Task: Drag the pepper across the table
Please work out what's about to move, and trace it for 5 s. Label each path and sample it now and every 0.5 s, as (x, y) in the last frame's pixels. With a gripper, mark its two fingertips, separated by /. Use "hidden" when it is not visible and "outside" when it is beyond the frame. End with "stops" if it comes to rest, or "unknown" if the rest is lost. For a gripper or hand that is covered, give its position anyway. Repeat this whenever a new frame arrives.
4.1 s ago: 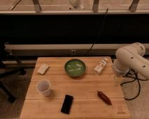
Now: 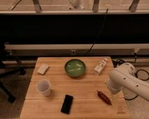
robot gripper: (115, 103)/(105, 85) (114, 104)/(104, 86) (113, 105)/(102, 88) (111, 105)/(102, 90) (109, 105)/(102, 92) (108, 105)/(104, 92) (107, 104)/(105, 93) (107, 103)/(106, 94) (107, 101)/(106, 94) (107, 100)/(106, 94) (107, 99)/(106, 94)

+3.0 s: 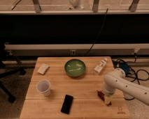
dark red pepper: (104, 98) (104, 97) (104, 97) (104, 97) (104, 96) (103, 96) (103, 95) (103, 94) (102, 93) (102, 93) (101, 92)
robot gripper: (107, 104)/(105, 93) (107, 103)/(106, 94) (107, 101)/(106, 94) (107, 100)/(106, 94) (107, 99)/(106, 94) (106, 99)/(106, 93) (106, 98)/(105, 93) (105, 97)/(105, 92) (105, 96)/(104, 91) (104, 95)/(104, 90) (104, 95)/(103, 90)

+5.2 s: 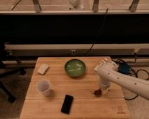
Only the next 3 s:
dark red pepper: (101, 92) (100, 92) (99, 91) (98, 91) (97, 91) (96, 91) (95, 91)
robot gripper: (104, 95)/(103, 90) (103, 94)/(102, 89) (102, 94)/(100, 89) (101, 94)/(99, 89) (100, 94)/(98, 89) (99, 94)/(97, 89) (98, 94)/(96, 89)

